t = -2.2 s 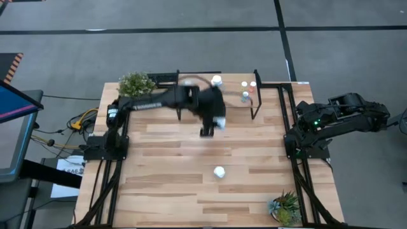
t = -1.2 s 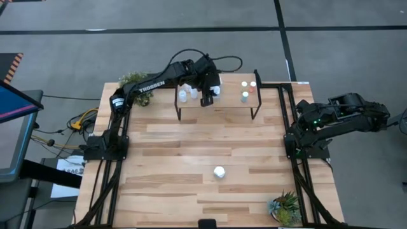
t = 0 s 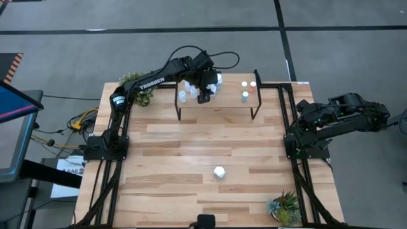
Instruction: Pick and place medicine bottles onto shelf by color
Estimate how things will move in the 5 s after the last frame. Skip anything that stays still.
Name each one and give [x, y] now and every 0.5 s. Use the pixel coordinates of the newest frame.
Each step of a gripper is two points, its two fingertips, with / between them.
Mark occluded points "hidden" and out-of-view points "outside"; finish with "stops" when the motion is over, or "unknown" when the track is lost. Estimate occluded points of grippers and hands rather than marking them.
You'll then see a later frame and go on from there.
robot's left gripper: [212, 85]/[213, 93] [216, 82]/[217, 91] [224, 75]/[225, 85] [212, 99]/[211, 109] [198, 124]/[197, 134] [175, 144]/[173, 155] [167, 140]/[168, 150] [172, 109]/[175, 119] [161, 107]/[164, 116] [155, 114]/[158, 121] [156, 116]/[158, 124]
robot's right gripper: [285, 131]/[291, 127] [285, 131]/[291, 127] [285, 131]/[291, 127] [281, 131]/[286, 125] [268, 141]/[270, 132] [258, 159]/[261, 149] [248, 169]/[251, 159] [244, 163]/[249, 154] stops

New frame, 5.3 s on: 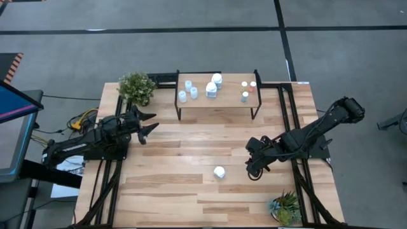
robot's right gripper: [245, 164]/[250, 155] [245, 164]/[250, 155] [242, 165]/[245, 155] [238, 170]/[239, 159] [229, 177]/[230, 166] [221, 178]/[224, 168] [217, 176]/[220, 166] [217, 176]/[219, 165] [216, 172]/[219, 162] [216, 170]/[218, 163] [217, 168]/[220, 160]

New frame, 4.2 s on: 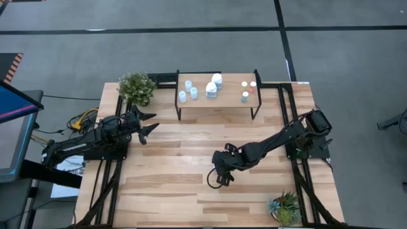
large white medicine bottle: hidden hidden hidden [218, 156] [218, 152] [218, 134] [218, 116] [220, 102] [222, 98] stops
robot's right gripper: [216, 171]/[218, 162] [217, 170]/[219, 162] [217, 167]/[220, 160] [216, 158]/[219, 151] [216, 154]/[218, 147] [213, 140]/[215, 132] [215, 116]/[217, 108] [219, 103]/[222, 96] [221, 100]/[222, 92] [220, 99]/[222, 90] [219, 97]/[221, 88]

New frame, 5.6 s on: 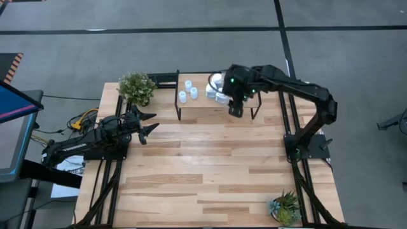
robot's right gripper: [226, 104]/[228, 95] [226, 106]/[227, 102] [225, 99]/[227, 95] [226, 94]/[229, 90] [236, 112]/[237, 107] [251, 138]/[250, 133] [255, 136]/[254, 132] [259, 133]/[259, 129] [255, 135]/[254, 131] stops

